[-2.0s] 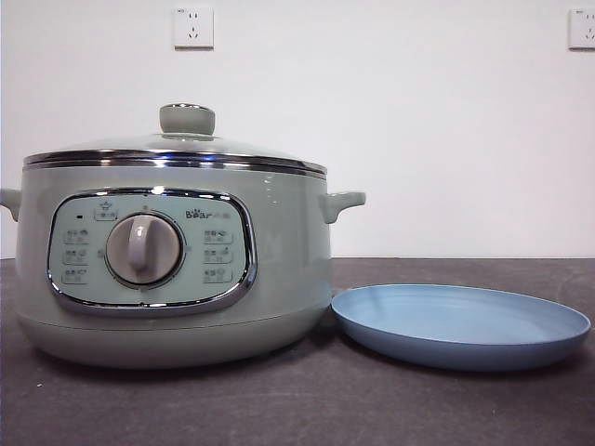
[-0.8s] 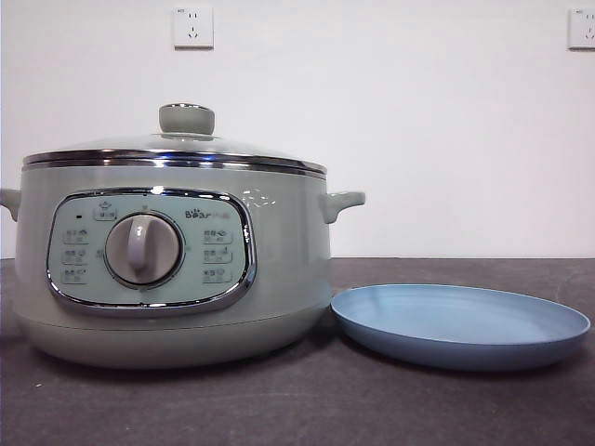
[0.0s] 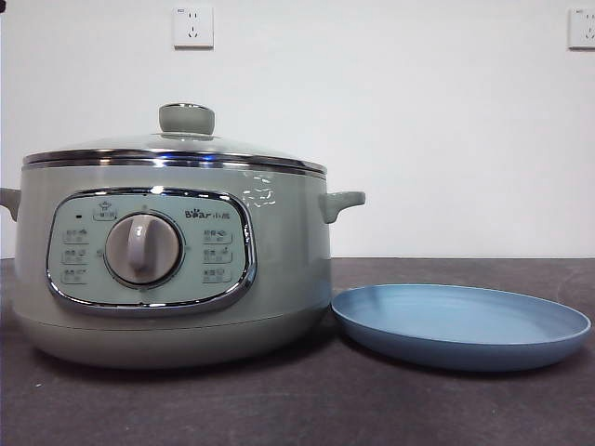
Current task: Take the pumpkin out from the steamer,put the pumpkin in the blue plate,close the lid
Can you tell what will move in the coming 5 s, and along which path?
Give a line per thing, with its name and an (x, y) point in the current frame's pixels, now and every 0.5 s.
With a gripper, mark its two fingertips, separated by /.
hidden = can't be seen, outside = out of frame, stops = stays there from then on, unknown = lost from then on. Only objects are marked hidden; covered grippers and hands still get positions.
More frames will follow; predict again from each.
glass lid with knob: (175, 147) (175, 147) (175, 147) (175, 147) (174, 147) (173, 147) (144, 76) hidden hidden hidden hidden
left gripper: outside outside (137, 53)/(182, 20) (157, 102)/(210, 83) (167, 132)/(221, 124) (167, 132)/(212, 127) (132, 50)/(178, 41) outside outside outside outside
right gripper: outside outside outside outside outside outside outside (379, 8)/(424, 68) (199, 65)/(279, 115) (134, 203)/(213, 209) (148, 203)/(219, 210)

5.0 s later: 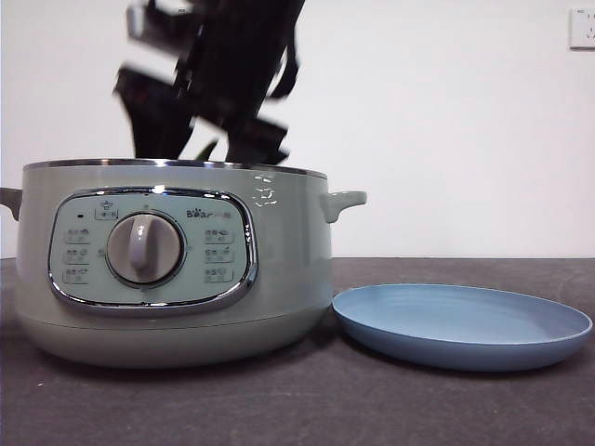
glass lid with knob: hidden hidden hidden hidden (63, 7) (99, 27) (148, 98) (173, 139) (173, 148) stops
orange pumpkin: (197, 195) (473, 94) (515, 168) (463, 270) (470, 299) stops
left gripper: outside outside outside outside outside outside (148, 80)/(194, 76) (169, 122)/(211, 117) (164, 124)/(211, 117) (157, 105)/(213, 90) outside
right gripper: (149, 203)/(219, 210) (419, 115)/(494, 102) (457, 180)/(538, 175) (410, 280)/(490, 277) (408, 315)/(499, 306) (410, 162)/(496, 173) (439, 42)/(526, 67) (455, 38)/(545, 58) (456, 40)/(546, 59) (456, 41)/(547, 62) outside

